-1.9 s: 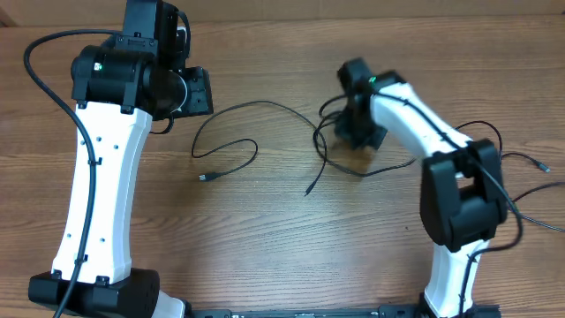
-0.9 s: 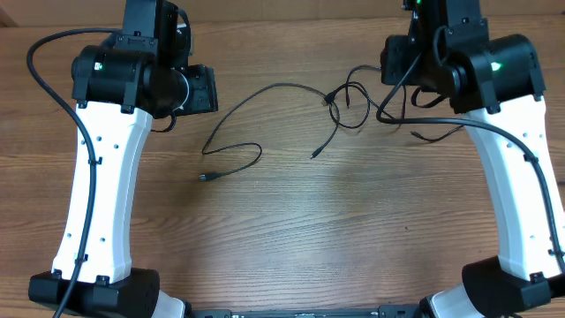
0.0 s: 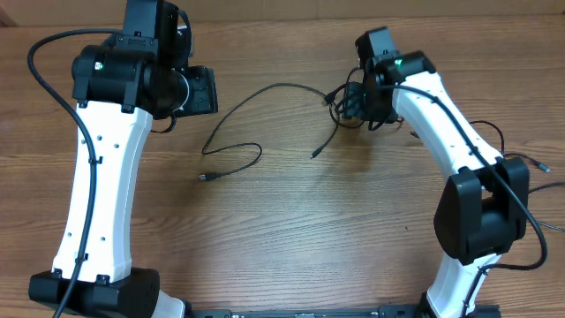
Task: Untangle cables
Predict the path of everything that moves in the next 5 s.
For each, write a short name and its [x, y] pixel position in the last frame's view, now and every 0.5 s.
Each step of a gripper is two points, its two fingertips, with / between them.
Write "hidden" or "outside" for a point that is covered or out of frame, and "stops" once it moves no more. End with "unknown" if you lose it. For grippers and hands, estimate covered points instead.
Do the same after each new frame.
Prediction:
black USB cable: [267, 129] [266, 129] [265, 130] [265, 130] [265, 130] [265, 130] [265, 130] [265, 130] [265, 130] [265, 131] [303, 129]
black cable with silver plug: [365, 101] [364, 103] [377, 95] [392, 91] [430, 103] [475, 123] [483, 133] [491, 143] [495, 149] stops
robot's left gripper: [184, 103]/[215, 99] [184, 106]/[215, 101] [184, 107]/[215, 102] [184, 105]/[215, 100] [184, 105]/[215, 100] [184, 105]/[215, 101] [171, 113]/[205, 108] [122, 142]/[169, 117] [103, 149]/[146, 117] stops
robot's right gripper: [350, 113]/[376, 115] [350, 115]/[376, 120] [355, 118]/[355, 118] [396, 39]/[396, 39] [536, 54]/[536, 54] outside [501, 48]/[540, 74] [331, 100]/[370, 91] [264, 136]/[293, 111] [233, 157]/[257, 130] [274, 137]/[274, 137]

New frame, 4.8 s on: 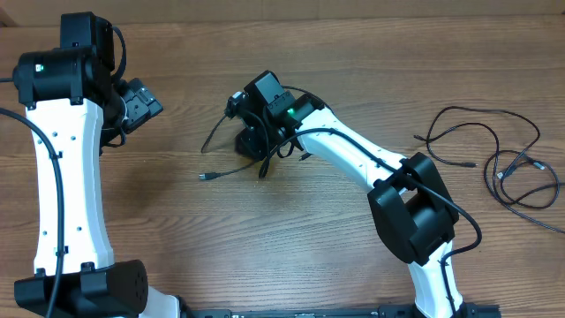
black USB cable: [265, 132] [360, 125] [455, 119] [475, 118] [486, 120] [489, 125] stops
robot's left gripper: [104, 149]/[147, 116] [104, 149]/[147, 117] [105, 149]/[149, 117] [106, 149]/[150, 117] [109, 146]/[152, 113] [137, 114]/[183, 92] [177, 145]/[228, 142] [168, 170]/[220, 164] [133, 211]/[189, 203] [130, 226]/[186, 218] [130, 226]/[186, 218]
robot's right gripper: [244, 148]/[252, 139] [363, 86]/[363, 86] outside outside outside [526, 49]/[550, 68] [411, 91]/[459, 94] [411, 109]/[457, 115] [414, 147]/[462, 151] [424, 156]/[476, 159] [418, 156]/[468, 159]

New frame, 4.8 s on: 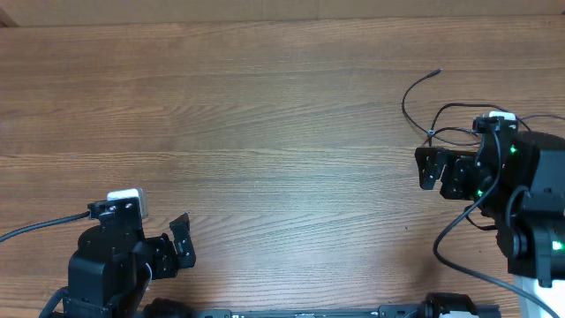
robot's left gripper: [130, 226]/[186, 218] [130, 226]/[186, 218] [130, 226]/[186, 218] [130, 226]/[186, 218] [130, 226]/[186, 218] [130, 226]/[186, 218] [130, 226]/[186, 218] [126, 227]/[183, 218] [127, 195]/[179, 187] [136, 177]/[187, 176] [148, 180]/[198, 181]
robot's right gripper: [421, 156]/[471, 158] [424, 129]/[475, 130] [431, 142]/[488, 137] [426, 169]/[483, 161] [415, 172]/[465, 168] [408, 179]/[456, 176] stops

